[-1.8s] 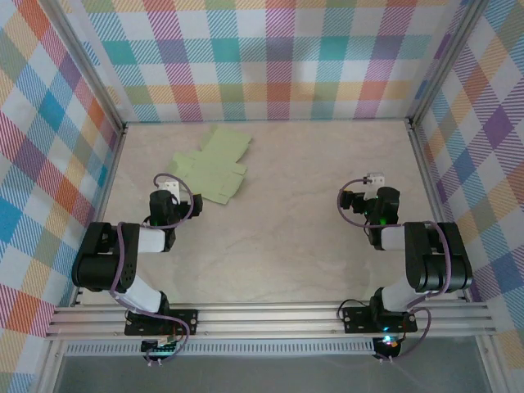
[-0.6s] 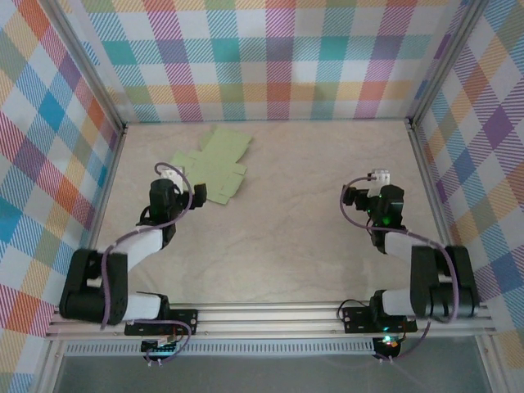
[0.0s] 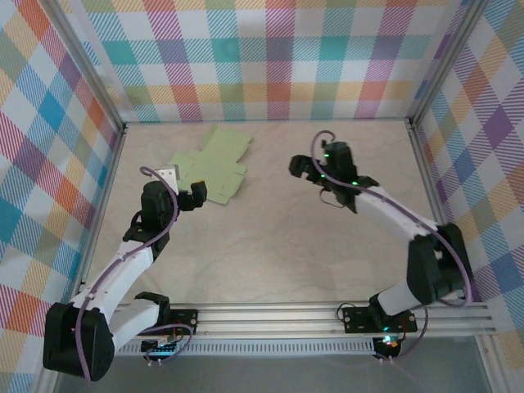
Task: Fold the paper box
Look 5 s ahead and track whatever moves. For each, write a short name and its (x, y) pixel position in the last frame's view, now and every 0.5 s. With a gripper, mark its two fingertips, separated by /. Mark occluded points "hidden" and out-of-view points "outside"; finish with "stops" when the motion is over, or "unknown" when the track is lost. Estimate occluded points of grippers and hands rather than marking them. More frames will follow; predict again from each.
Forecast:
green paper box: (212, 166) (210, 167) (210, 171) (229, 190) (253, 212) (261, 215) (265, 215) (265, 215) (261, 223) (258, 225) (257, 223)
robot's left gripper: (170, 184)/(199, 182) (169, 193)/(198, 190) (168, 196)/(197, 193) (167, 198)/(197, 196) (177, 196)/(205, 195) (201, 190)/(226, 191) (234, 187)/(256, 188) (235, 195)/(256, 193) (228, 207)/(251, 204) (222, 222)/(247, 214) (221, 221)/(245, 212)
robot's right gripper: (295, 163)/(320, 170) (239, 182)/(259, 186) (242, 187)/(246, 188) (263, 183)/(263, 183) (294, 200)/(294, 200) (295, 188)/(312, 176) (306, 212)/(323, 221) (293, 222)/(306, 233) (295, 223)/(298, 225) (290, 216)/(295, 219) (293, 232)/(295, 233)

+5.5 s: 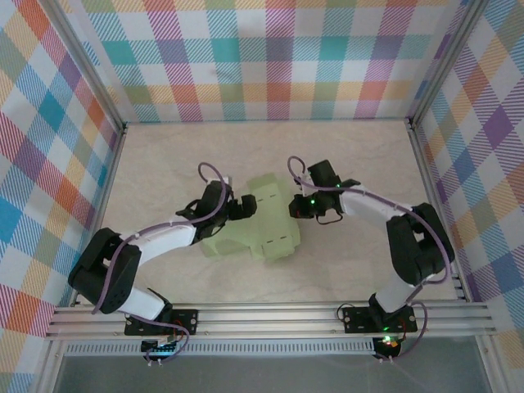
green paper box: (255, 222) (263, 211) (268, 228) (268, 229) (269, 229) (269, 229) (271, 232) (269, 232) (266, 226) (264, 220) (264, 220)
robot's left gripper: (224, 205)/(250, 201) (256, 186)/(274, 188) (263, 178)/(279, 180) (272, 175)/(279, 180) (274, 182)/(277, 185) (277, 182)/(278, 184) (278, 185)/(278, 185) (284, 187)/(284, 187) (281, 184)/(289, 190) (278, 180)/(283, 186) (277, 182)/(282, 187)
robot's right gripper: (290, 213)/(290, 213) (295, 192)/(295, 192) (296, 202)/(296, 202) (295, 206)/(295, 206) (295, 204)/(295, 204) (296, 201)/(296, 201) (298, 202)/(298, 202) (297, 202)/(297, 202) (296, 200)/(296, 200) stops

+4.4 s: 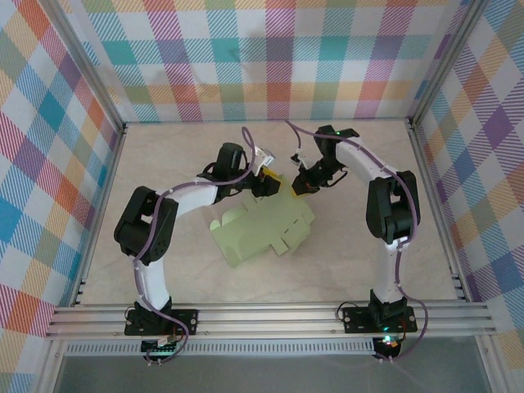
green paper box: (264, 220) (264, 220) (264, 220) (263, 220) (263, 221) (265, 219) (270, 213) (274, 212) (275, 213) (276, 214) (280, 214)
robot's left gripper: (277, 178)/(283, 184) (279, 183)/(283, 187) (270, 177)/(276, 183) (275, 181)/(275, 181) (281, 186)/(281, 186) (276, 178)/(288, 188) (243, 178)/(255, 184) (248, 187)/(250, 188) (248, 189)/(249, 189) (255, 190)/(255, 190) (265, 201)/(265, 201)
robot's right gripper: (293, 196)/(293, 196) (293, 197)/(293, 197) (293, 197)/(293, 197) (293, 197)/(293, 197) (294, 199)/(294, 199) (295, 197)/(295, 197) (299, 192)/(299, 192) (302, 190)/(302, 190) (304, 189)/(304, 188) stops

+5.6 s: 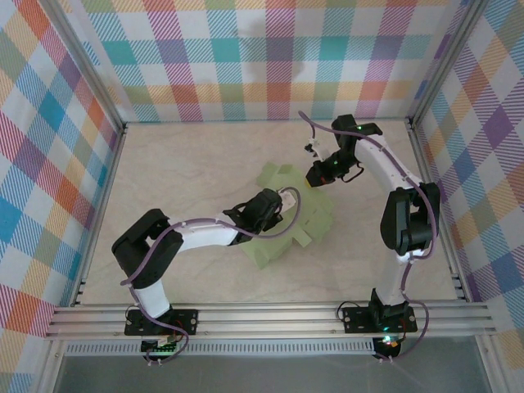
green paper box: (282, 214) (281, 213) (282, 212) (289, 217) (288, 215) (285, 212) (283, 210) (276, 213) (272, 219) (277, 233) (292, 247)
robot's left gripper: (272, 202)/(272, 202) (262, 192)/(262, 192) (265, 195)/(265, 195) (280, 210)/(280, 210) (275, 202)/(276, 204) (258, 186)/(270, 192) (220, 171)/(241, 173) (207, 174)/(229, 169) (199, 179)/(220, 170) (196, 181)/(218, 175) (208, 179)/(230, 183)
robot's right gripper: (308, 185)/(308, 185) (307, 183)/(307, 183) (307, 183)/(307, 183) (309, 184)/(309, 184) (308, 183)/(308, 183) (307, 183)/(307, 183) (305, 182)/(305, 182) (292, 186)/(292, 186) (285, 190)/(285, 190) (282, 200)/(282, 200) (291, 212)/(291, 212)

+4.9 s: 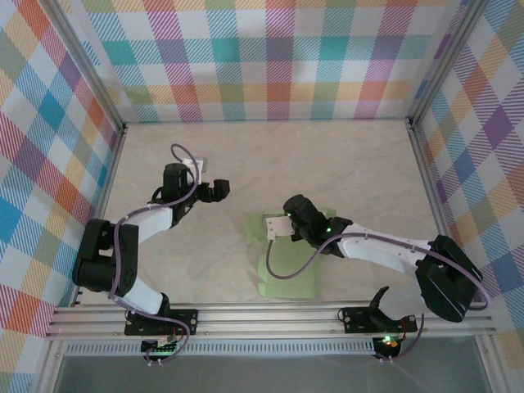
green paper box: (290, 249) (295, 238) (288, 230) (282, 231) (282, 232) (281, 233) (280, 233) (283, 234) (281, 233) (280, 231) (278, 228)
robot's left gripper: (204, 181)/(227, 183) (222, 179)/(241, 186) (221, 186)/(238, 188) (229, 191)/(242, 192) (233, 207)/(243, 210) (236, 208)/(246, 212) (240, 206)/(249, 210) (246, 202)/(253, 207) (222, 214)/(238, 215) (233, 243)/(245, 242) (234, 245)/(241, 244)
robot's right gripper: (289, 212)/(289, 212) (293, 205)/(293, 205) (291, 202)/(291, 202) (281, 202)/(281, 202) (280, 202)/(280, 202) (280, 204)/(280, 204) (279, 203)/(279, 203) (282, 205)/(282, 205) (283, 203)/(283, 203) (283, 201)/(283, 201) (281, 196)/(281, 196)

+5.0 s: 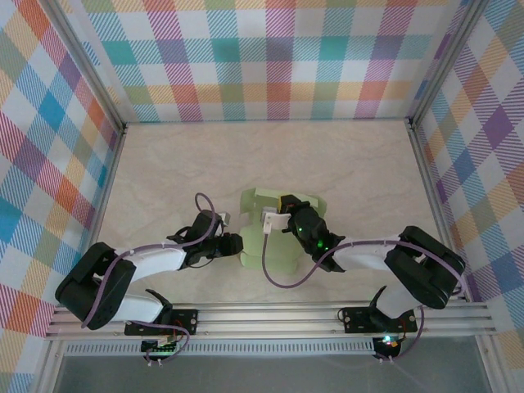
robot's left gripper: (234, 245)/(241, 244) (233, 245)/(240, 244) (223, 242)/(237, 240) (204, 218)/(216, 215) (230, 194)/(238, 193) (245, 205)/(251, 206) (242, 217)/(249, 219) (248, 214)/(253, 217) stops
robot's right gripper: (281, 196)/(281, 196) (281, 200)/(281, 200) (281, 203)/(281, 203) (281, 203)/(281, 203) (282, 203)/(282, 203) (282, 205)/(282, 205) (283, 205)/(283, 205) (282, 203)/(282, 203) (278, 204)/(278, 204) (276, 204)/(276, 204) (274, 206)/(274, 206)

